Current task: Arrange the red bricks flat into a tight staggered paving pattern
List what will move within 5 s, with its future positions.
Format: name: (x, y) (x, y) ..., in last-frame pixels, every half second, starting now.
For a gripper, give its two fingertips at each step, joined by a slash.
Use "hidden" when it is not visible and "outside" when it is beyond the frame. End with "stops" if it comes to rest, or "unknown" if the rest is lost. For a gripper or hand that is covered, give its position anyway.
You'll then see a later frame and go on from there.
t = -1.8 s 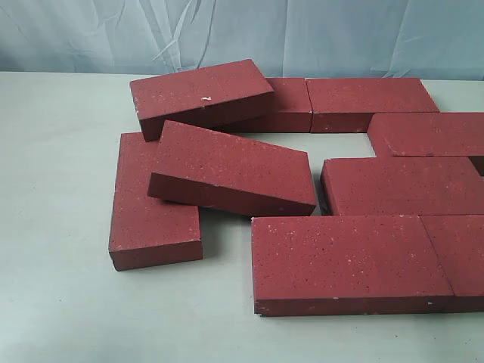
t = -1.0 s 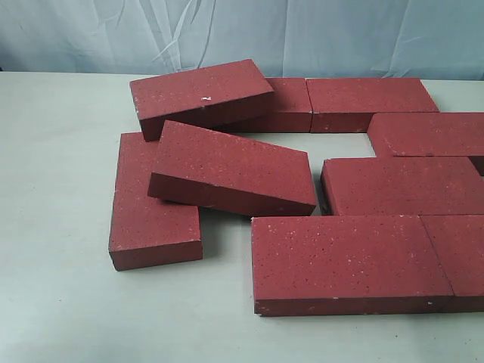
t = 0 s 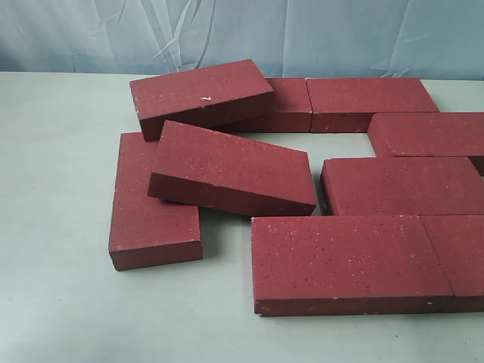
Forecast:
robot's right gripper: outside outside outside outside outside (443, 105)/(443, 105) (422, 129)/(422, 129) (357, 168)/(357, 168) (286, 181)/(286, 181) (281, 190)/(281, 190) (281, 190)/(281, 190)

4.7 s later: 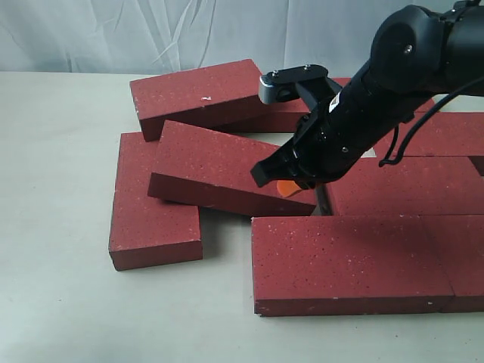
robot's left gripper: outside outside outside outside outside outside outside outside (33, 206)/(33, 206) (115, 210)/(115, 210) (171, 195)/(171, 195)
robot's right gripper: (281, 190)/(281, 190) (281, 190)/(281, 190) (281, 190)/(281, 190) (281, 190)/(281, 190) (281, 190)/(281, 190) (281, 189)/(281, 189) (281, 189)/(281, 189) (278, 190)/(278, 190) (278, 190)/(278, 190) (278, 190)/(278, 190) (288, 174)/(288, 174)

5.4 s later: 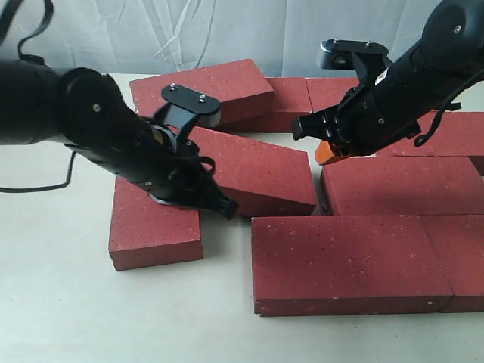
red brick: (232, 170) (229, 170) (206, 170) (175, 166) (144, 163) (130, 159) (141, 156) (155, 156) (161, 157) (165, 156) (166, 155)
red brick: (155, 201) (152, 199) (125, 188) (92, 185) (59, 182) (39, 180) (39, 180) (39, 180) (44, 177) stops
red brick with white chip: (202, 100) (202, 99) (200, 93) (195, 92) (190, 90) stops
robot's left gripper: (214, 205)/(215, 205) (222, 237)/(223, 238) (165, 220)/(166, 221) (55, 205)/(56, 205) (29, 170)/(29, 170) (22, 143)/(23, 143) (62, 150)/(62, 150) (81, 150)/(81, 151) (97, 150)/(97, 150) (79, 111)/(79, 111) (83, 146)/(83, 146)

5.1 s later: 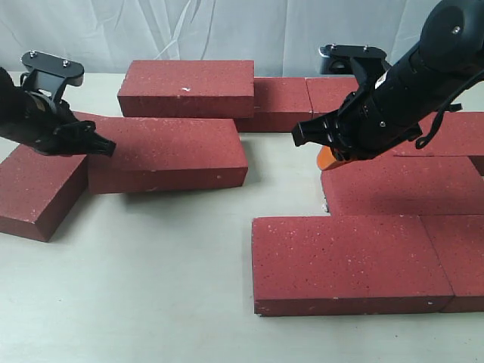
red brick: (166, 154) (212, 160) (212, 160) (212, 160) (211, 157) (211, 149) (211, 145) stops
robot's left gripper: (87, 146)/(87, 146) (122, 143)/(123, 143) (129, 131)/(129, 131) (160, 182)/(160, 182) (158, 214)/(158, 215) (159, 169)/(160, 170) (164, 161)/(165, 162) (117, 126)/(117, 126) (98, 121)/(98, 121) (98, 124)/(98, 124) (100, 127)/(100, 127)
robot's right gripper: (320, 165)/(320, 165) (320, 164)/(320, 164) (320, 164)/(320, 164) (320, 164)/(320, 164) (362, 164)/(362, 164) (362, 161)/(362, 161) (360, 160)/(360, 160) (357, 159)/(357, 159) (354, 158)/(354, 158) stops

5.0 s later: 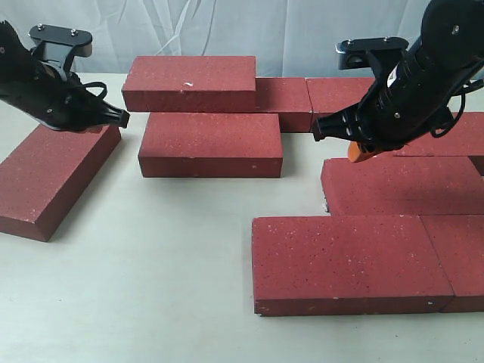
red brick: (211, 145) (211, 145) (211, 145) (211, 145) (217, 146) (239, 147) (252, 146) stops
robot's left gripper: (100, 127)/(100, 127) (115, 120)/(115, 120) (131, 128)/(131, 129) (135, 141)/(136, 141) (151, 149)/(151, 149) (172, 162)/(172, 162) (186, 158)/(186, 158) (191, 155)/(191, 155) (165, 159)/(165, 159) (187, 156)/(187, 156) (184, 155)/(184, 155)

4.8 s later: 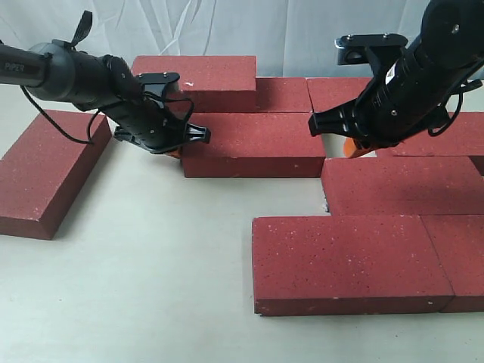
red brick: (253, 144) (252, 144) (252, 144) (252, 144) (254, 144) (261, 142) (267, 140) (271, 139) (270, 141) stops
robot's left gripper: (190, 156)/(190, 156) (171, 156)/(171, 156) (172, 142)/(172, 142) (184, 142)/(184, 142) (184, 141)/(185, 141) (192, 141)/(192, 141) (201, 139)/(201, 139) (191, 142)/(192, 142) (191, 144)/(191, 144) (191, 144)/(191, 144) (177, 149)/(177, 149)
robot's right gripper: (348, 153)/(348, 153) (345, 130)/(345, 130) (345, 125)/(345, 125) (329, 144)/(329, 144) (319, 144)/(319, 144) (328, 129)/(328, 129) (367, 138)/(367, 138) (367, 114)/(367, 114) (320, 135)/(320, 135) (318, 128)/(318, 128) (318, 125)/(318, 125)

